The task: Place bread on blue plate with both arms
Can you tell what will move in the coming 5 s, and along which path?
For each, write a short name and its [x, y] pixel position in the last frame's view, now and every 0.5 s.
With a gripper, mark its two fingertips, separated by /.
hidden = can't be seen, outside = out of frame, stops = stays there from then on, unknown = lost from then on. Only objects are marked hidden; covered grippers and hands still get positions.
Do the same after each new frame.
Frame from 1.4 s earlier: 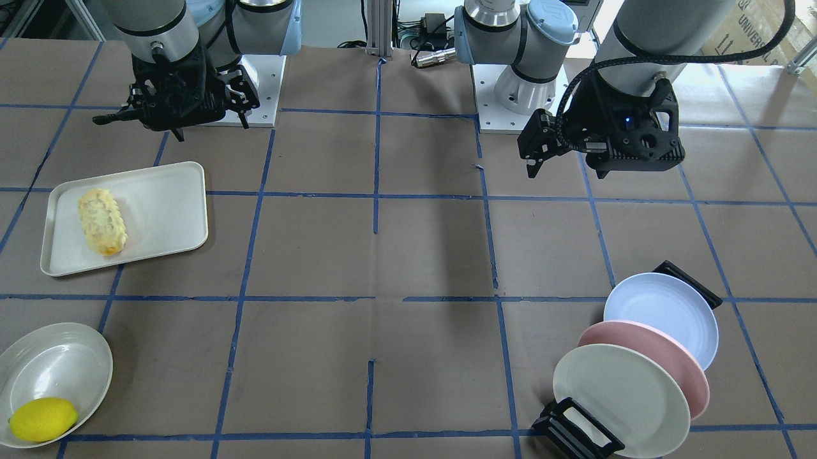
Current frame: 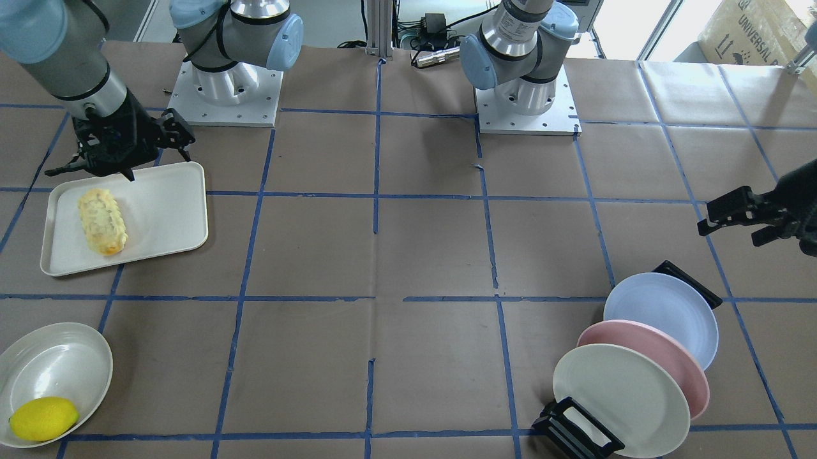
yellow bread: [102, 222] [102, 222] [101, 223] [100, 224] [99, 220] [103, 206] [121, 182] [139, 158] [157, 140] [178, 136] [199, 133]
blue plate: [661, 323] [661, 323] [661, 322] [660, 322] [663, 319] [660, 307] [632, 277] [605, 246] [564, 229] [483, 254] [401, 279]
robot's left gripper: [749, 240]/[699, 230] [760, 297]/[718, 288] [736, 333]/[702, 325] [703, 330]/[693, 327] [710, 329]/[707, 328] [718, 324]/[716, 323] [733, 299]/[731, 298] [720, 253]/[718, 252] [607, 230]/[604, 230] [487, 262]/[484, 261] [437, 289]/[434, 289]
robot's right gripper: [188, 161]/[137, 178] [147, 188]/[98, 205] [130, 210]/[82, 226] [130, 217]/[83, 231] [128, 223]/[91, 235] [108, 213]/[97, 215] [141, 174]/[133, 176] [165, 156]/[157, 158] [169, 145]/[162, 146] [191, 138]/[183, 139] [214, 136]/[206, 137]

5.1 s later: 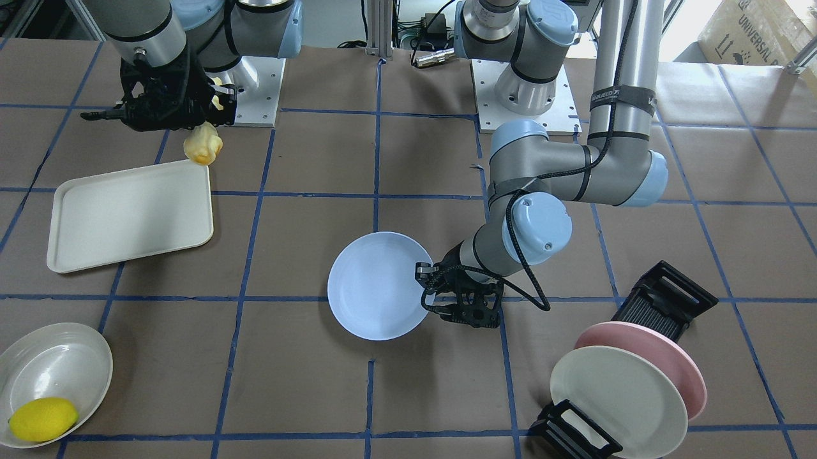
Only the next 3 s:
yellow bread: [204, 133] [266, 195] [328, 256] [360, 289] [363, 294] [365, 298] [366, 301]
robot's left gripper: [431, 291]/[429, 290] [439, 301]/[414, 298] [530, 269]/[481, 266] [578, 201]/[523, 199] [590, 178]/[532, 176] [596, 174]/[537, 173] [599, 172]/[539, 171]
robot's right gripper: [217, 140]/[209, 141] [248, 188]/[241, 189] [327, 253]/[319, 254] [369, 289]/[361, 290] [385, 301]/[354, 307] [382, 281]/[333, 290] [320, 240]/[267, 250]

